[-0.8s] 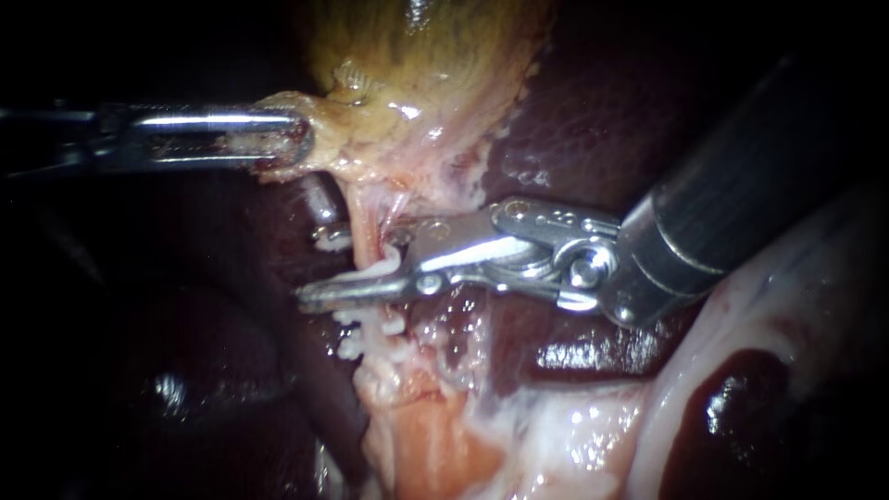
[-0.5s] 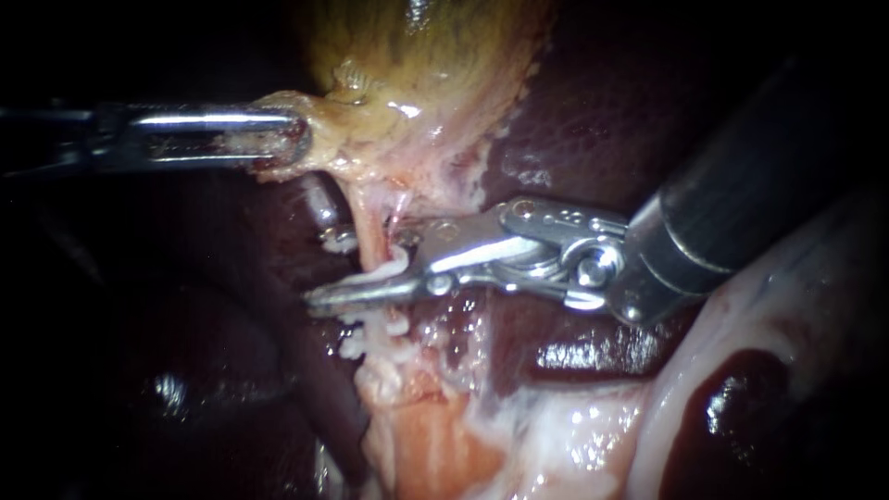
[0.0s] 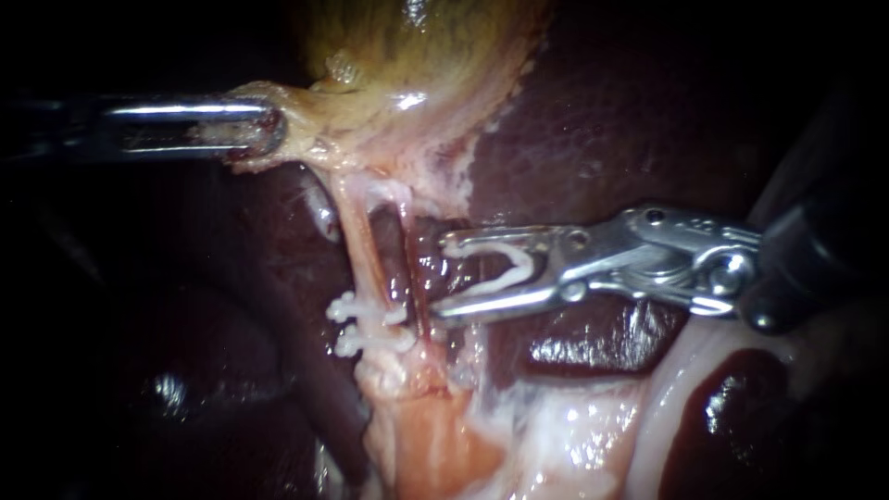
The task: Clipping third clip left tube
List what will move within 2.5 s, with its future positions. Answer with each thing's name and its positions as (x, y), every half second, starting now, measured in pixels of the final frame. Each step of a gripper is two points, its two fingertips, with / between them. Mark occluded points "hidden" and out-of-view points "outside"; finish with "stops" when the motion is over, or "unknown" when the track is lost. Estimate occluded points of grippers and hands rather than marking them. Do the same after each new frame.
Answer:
white surgical clip: (489, 272) (454, 277) (428, 273) (400, 261) (357, 252) (340, 246)
right gripper: (444, 239)/(432, 312) (405, 241)/(394, 319) (380, 237)/(368, 314) (357, 225)/(342, 298) (316, 217)/(296, 290) (297, 211)/(274, 286)

